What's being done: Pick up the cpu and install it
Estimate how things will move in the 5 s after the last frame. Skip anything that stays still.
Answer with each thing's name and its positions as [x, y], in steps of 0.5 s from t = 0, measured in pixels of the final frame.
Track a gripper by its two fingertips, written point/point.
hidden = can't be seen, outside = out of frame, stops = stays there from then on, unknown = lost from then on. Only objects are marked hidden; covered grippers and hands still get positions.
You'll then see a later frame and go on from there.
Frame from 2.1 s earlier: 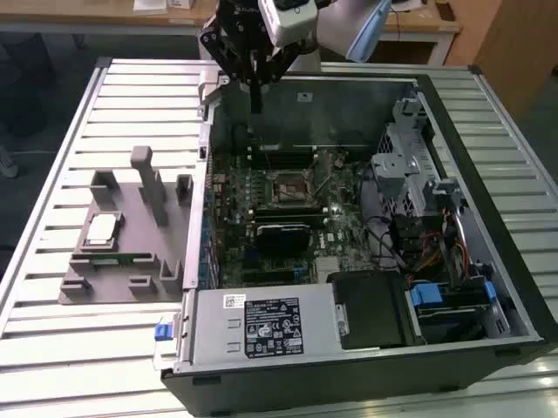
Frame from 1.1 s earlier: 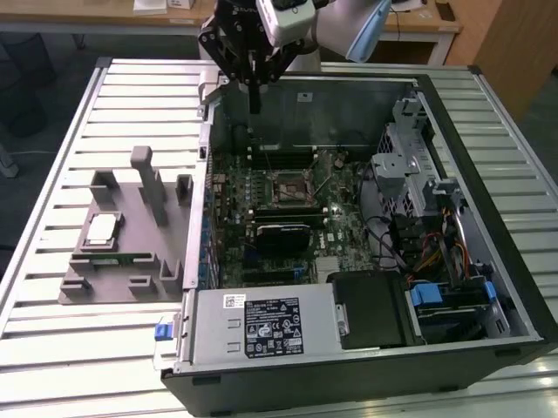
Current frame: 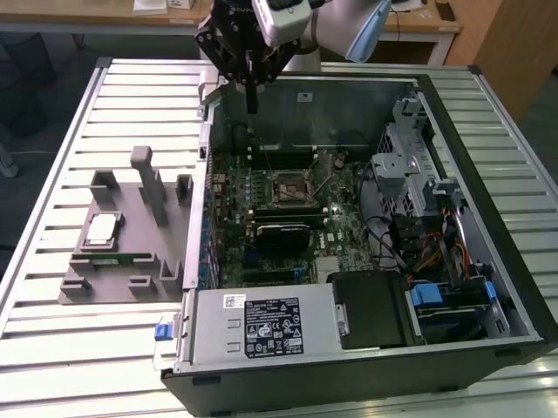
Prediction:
gripper: [235, 147]/[234, 147] [233, 147]/[233, 147] [231, 147]/[231, 147] [230, 147]/[229, 147] [229, 147]/[229, 147] [227, 147]/[227, 147] [224, 148]/[223, 148] [220, 148]/[219, 148] [215, 148]/[215, 148] [211, 148]/[210, 148] [207, 149]/[206, 149]

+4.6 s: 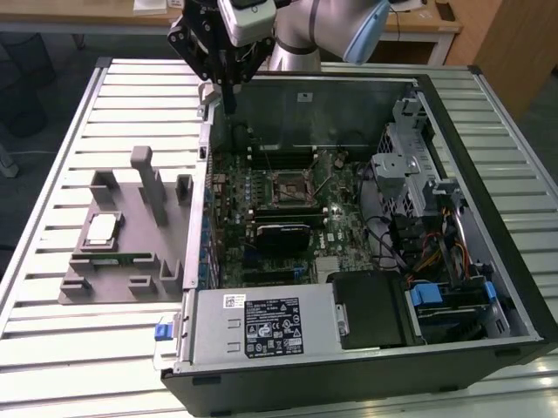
gripper: [210, 148]/[209, 148] [206, 149]/[205, 149] [199, 150]/[198, 150] [189, 151]/[189, 151] [180, 154]/[180, 154] [171, 158]/[170, 158] [161, 161]/[161, 161] [151, 163]/[151, 163] [141, 166]/[140, 166] [132, 169]/[131, 169] [123, 172]/[122, 172]

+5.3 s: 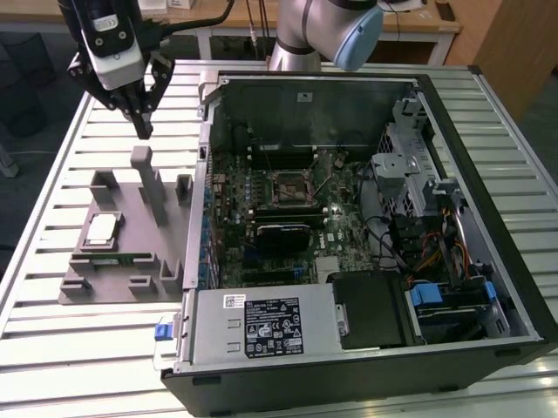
gripper: [116, 174]/[116, 174] [105, 177]/[105, 177] [94, 180]/[93, 180] [83, 183]/[83, 183] [73, 187]/[73, 187] [69, 192]/[69, 192] [68, 197]/[67, 197] [67, 202]/[66, 202] stops

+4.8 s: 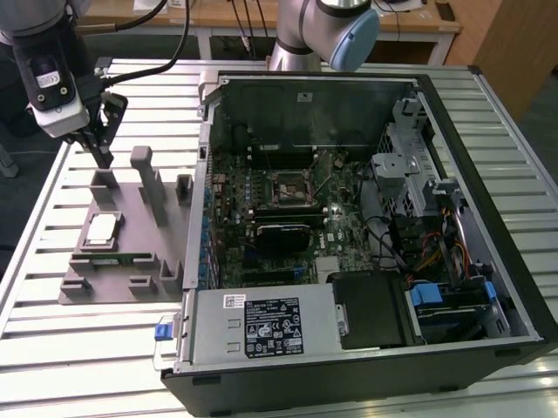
gripper: [67, 203]/[66, 203] [63, 203]/[63, 203] [59, 204]/[59, 204] [57, 205]/[56, 205] [55, 207]/[55, 207] [53, 210]/[52, 210] [51, 214]/[50, 214] [50, 219]/[49, 219] [50, 225]/[49, 225] [50, 231]/[49, 231] [50, 236]/[49, 236]

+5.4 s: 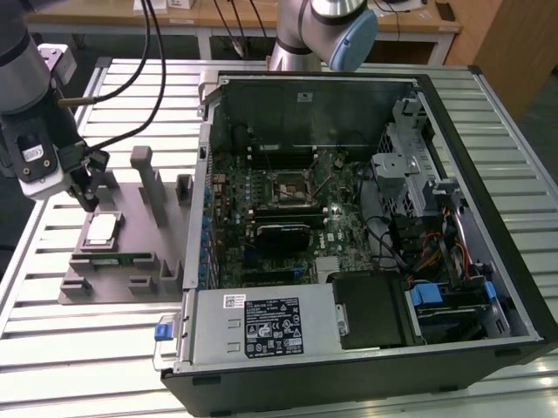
gripper: [50, 240]/[49, 240] [50, 245]/[50, 245] [51, 249]/[51, 249] [53, 253]/[53, 253] [55, 256]/[55, 256] [58, 259]/[57, 259] [59, 261]/[58, 261] [59, 260]/[59, 260] [60, 260]/[59, 260] [65, 260]/[53, 261] [71, 260]/[46, 260]

